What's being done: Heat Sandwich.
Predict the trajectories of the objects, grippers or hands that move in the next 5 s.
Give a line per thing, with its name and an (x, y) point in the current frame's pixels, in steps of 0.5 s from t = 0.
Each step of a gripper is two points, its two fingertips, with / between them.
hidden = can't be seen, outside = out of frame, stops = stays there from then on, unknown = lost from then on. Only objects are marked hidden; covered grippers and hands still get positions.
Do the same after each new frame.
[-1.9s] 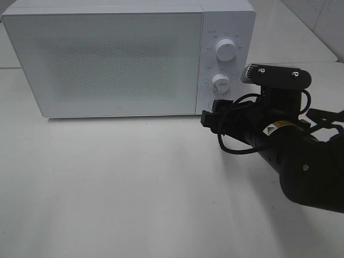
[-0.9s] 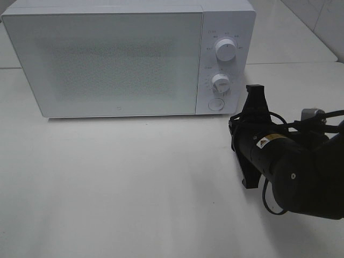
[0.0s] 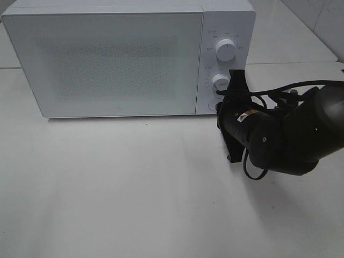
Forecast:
white microwave door: (110, 64) (110, 64) (110, 64) (110, 64) (106, 83) (80, 107) (65, 119) (62, 120) stops
black robot gripper: (221, 106)/(221, 111) (219, 105)/(219, 109) (216, 104)/(216, 108) (215, 103)/(215, 107) (214, 102)/(214, 106) (214, 102)/(214, 105) (215, 102)/(215, 105) (216, 106)/(216, 110) (215, 114)/(215, 118) (215, 125)/(215, 129) (222, 134)/(223, 139)

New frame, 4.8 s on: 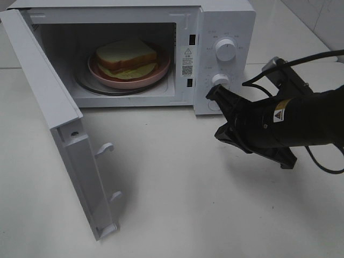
black robot gripper: (217, 133)/(217, 137) (231, 136)/(232, 141) (244, 139)/(248, 146) (248, 141)/(251, 147) (246, 142)/(247, 145) (241, 147)/(242, 149) (210, 125)/(211, 128) (182, 114)/(183, 117) (158, 106)/(159, 108) (143, 99)/(144, 103) (135, 91)/(133, 101)

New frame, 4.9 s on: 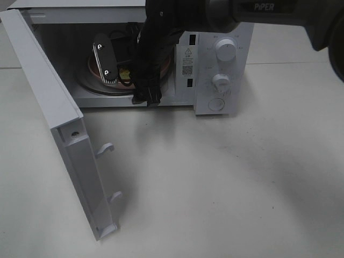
pink plate: (129, 67) (129, 67) (130, 67) (132, 69) (131, 71) (130, 73) (129, 75) (125, 77) (128, 83) (136, 85) (146, 87)
sandwich: (127, 59) (127, 59) (127, 59) (130, 63) (129, 65) (128, 67) (126, 69) (121, 70) (124, 75) (132, 77) (143, 77)
black robot gripper: (134, 92)/(133, 102) (135, 83)/(132, 101) (139, 81)/(138, 109) (141, 83)/(140, 94) (142, 85)/(141, 94) (143, 87)/(143, 94) (144, 88)/(144, 94) (147, 89)/(148, 95) (156, 94)/(157, 100) (170, 96)/(171, 101) (188, 98)/(189, 104)

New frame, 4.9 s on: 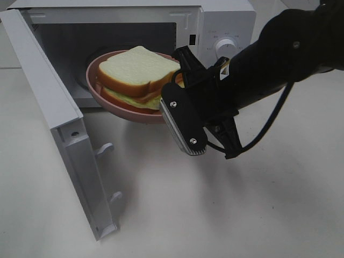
pink plate: (142, 87) (162, 85) (181, 82) (214, 73) (261, 69) (297, 69) (332, 74) hidden hidden hidden hidden
sandwich: (139, 78) (159, 74) (179, 71) (213, 61) (259, 58) (295, 59) (334, 64) hidden hidden hidden hidden
black robot gripper: (183, 98)/(184, 104) (207, 97)/(209, 103) (232, 96)/(233, 102) (266, 89)/(267, 95) (304, 87)/(305, 94) (332, 86)/(333, 92) outside outside outside outside (342, 132)/(339, 139)

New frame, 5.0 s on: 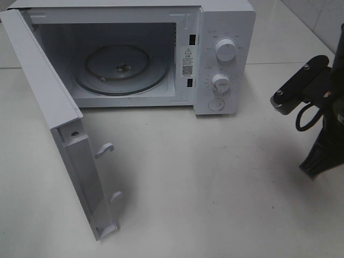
pink plate: hidden hidden (339, 148) (330, 157) (328, 161) stops
sandwich: hidden hidden (341, 140) (331, 148) (327, 153) stops
black robot gripper: (342, 132)/(339, 139) (326, 149)/(322, 156) (313, 161)/(310, 168) (301, 172)/(298, 179) (299, 177)/(294, 186) (301, 173)/(291, 188) (296, 167)/(284, 185) (288, 161)/(277, 180) outside outside outside

